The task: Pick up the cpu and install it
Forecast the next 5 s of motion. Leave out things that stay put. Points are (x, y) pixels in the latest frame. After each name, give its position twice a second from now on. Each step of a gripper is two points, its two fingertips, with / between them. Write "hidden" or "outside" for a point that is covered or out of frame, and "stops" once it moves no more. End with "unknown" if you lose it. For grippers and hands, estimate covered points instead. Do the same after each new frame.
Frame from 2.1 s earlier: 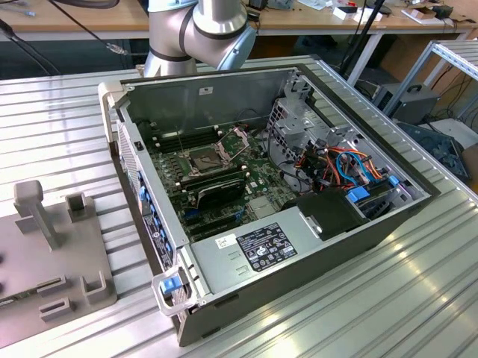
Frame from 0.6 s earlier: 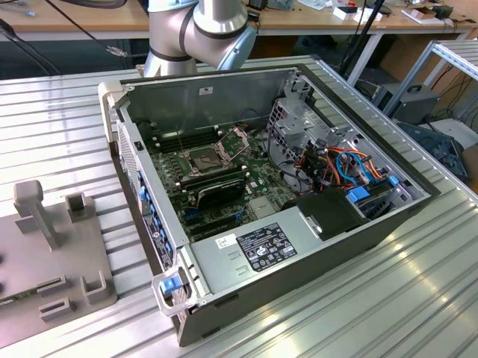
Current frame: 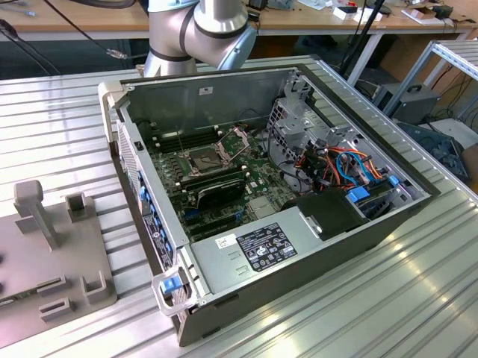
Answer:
gripper: outside outside outside outside outside outside outside (5, 183)/outside (17, 180)/outside (27, 178)/outside (38, 176)/outside

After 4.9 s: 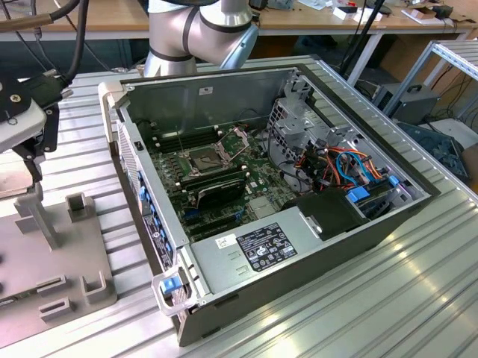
silver square CPU: (11, 179) (19, 177) (26, 176) (33, 175) (34, 174) (38, 173) (50, 171) (63, 168) (75, 166) (81, 165) (86, 164)
gripper: (36, 176)/outside (46, 174)/(0, 184) (55, 172)/(11, 182) (58, 171)/(14, 181) (58, 171)/(14, 181) (62, 171)/(18, 181) (73, 168)/(30, 178) (83, 166)/(42, 175) (97, 163)/(57, 172) (104, 162)/(64, 171) (104, 162)/(65, 171)

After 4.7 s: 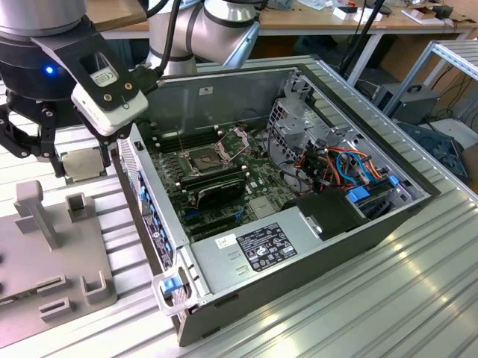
silver square CPU: (83, 165) (87, 164) (92, 163) (97, 162) (102, 161) (105, 160) (108, 160) (113, 159) (119, 158) (127, 156) (135, 154)
gripper: (104, 162)/(64, 171) (104, 162)/(65, 171) (109, 161)/(70, 169) (117, 159)/(79, 168) (122, 158)/(84, 166) (124, 158)/(86, 166) (126, 157)/(89, 166) (131, 156)/(94, 164) (138, 155)/(102, 163) (146, 153)/(110, 161) (151, 152)/(117, 160)

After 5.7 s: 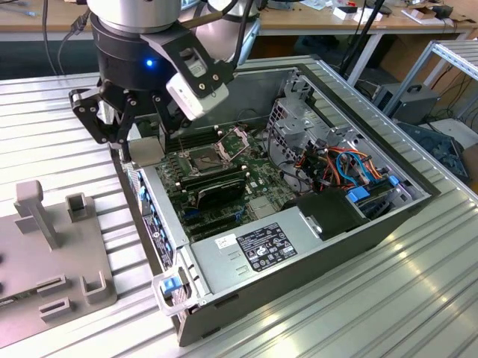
silver square CPU: (146, 152) (151, 151) (156, 149) (161, 148) (166, 147) (170, 147) (176, 145) (184, 144) (192, 143) (200, 141) (208, 139)
gripper: (163, 149)/(129, 157) (167, 149)/(134, 156) (172, 148)/(139, 155) (176, 147)/(144, 154) (181, 146)/(150, 153) (184, 145)/(153, 152) (188, 144)/(157, 151) (195, 143)/(164, 150) (204, 141)/(174, 148) (213, 139)/(184, 145) (220, 137)/(192, 144)

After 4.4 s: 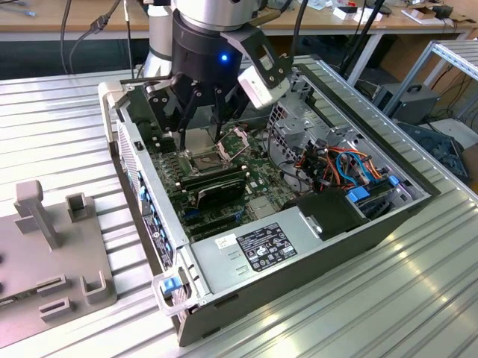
silver square CPU: (199, 141) (207, 139) (214, 138) (221, 136) (226, 135) (231, 135) (236, 134) (241, 133) (237, 128) (233, 124) (229, 119)
gripper: (211, 139)/(182, 146) (219, 138)/(191, 144) (226, 136)/(199, 142) (232, 135)/(205, 141) (238, 134)/(212, 140) (246, 132)/(221, 138) (250, 131)/(224, 137) (251, 131)/(225, 137) (247, 127)/(222, 132) (242, 122)/(217, 127) (238, 118)/(214, 123)

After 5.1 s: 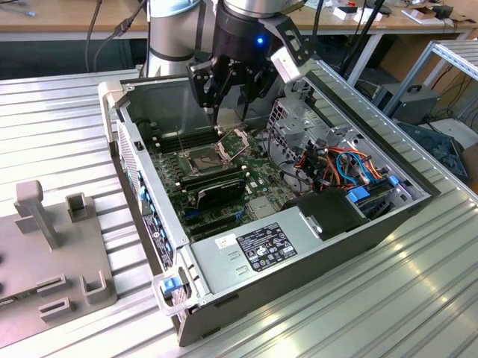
silver square CPU: (228, 119) (224, 116) (220, 116) (217, 119) (216, 121) (214, 124) (213, 127) (213, 128) (213, 130) stops
gripper: (237, 117)/(213, 122) (232, 112)/(208, 117) (229, 115)/(205, 119) (226, 117)/(203, 121) (224, 120)/(202, 124) (222, 123)/(199, 128) (220, 126)/(198, 130) stops

